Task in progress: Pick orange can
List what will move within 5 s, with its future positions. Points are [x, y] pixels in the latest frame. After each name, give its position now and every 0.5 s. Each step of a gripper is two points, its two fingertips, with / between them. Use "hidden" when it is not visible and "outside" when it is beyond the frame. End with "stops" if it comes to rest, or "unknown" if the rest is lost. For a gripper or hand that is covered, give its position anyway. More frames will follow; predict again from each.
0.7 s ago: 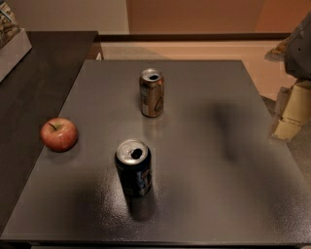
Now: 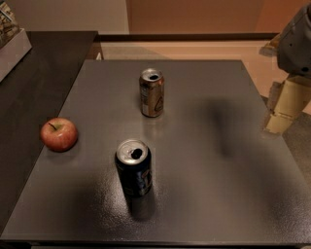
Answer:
orange can: [152, 93] [152, 93] [152, 93] [152, 93] [152, 93] [152, 93] [152, 93] [152, 93] [152, 93] [153, 86] [159, 74]
robot gripper: [270, 134]/[262, 51] [239, 118]/[241, 44] [211, 107]/[219, 43] [185, 101]/[197, 44] [168, 99]/[179, 48] [158, 101]/[168, 54] [154, 104]/[163, 58] [152, 105]/[160, 65] [149, 101]/[155, 80] [150, 93]/[156, 75] [156, 82]/[162, 64]

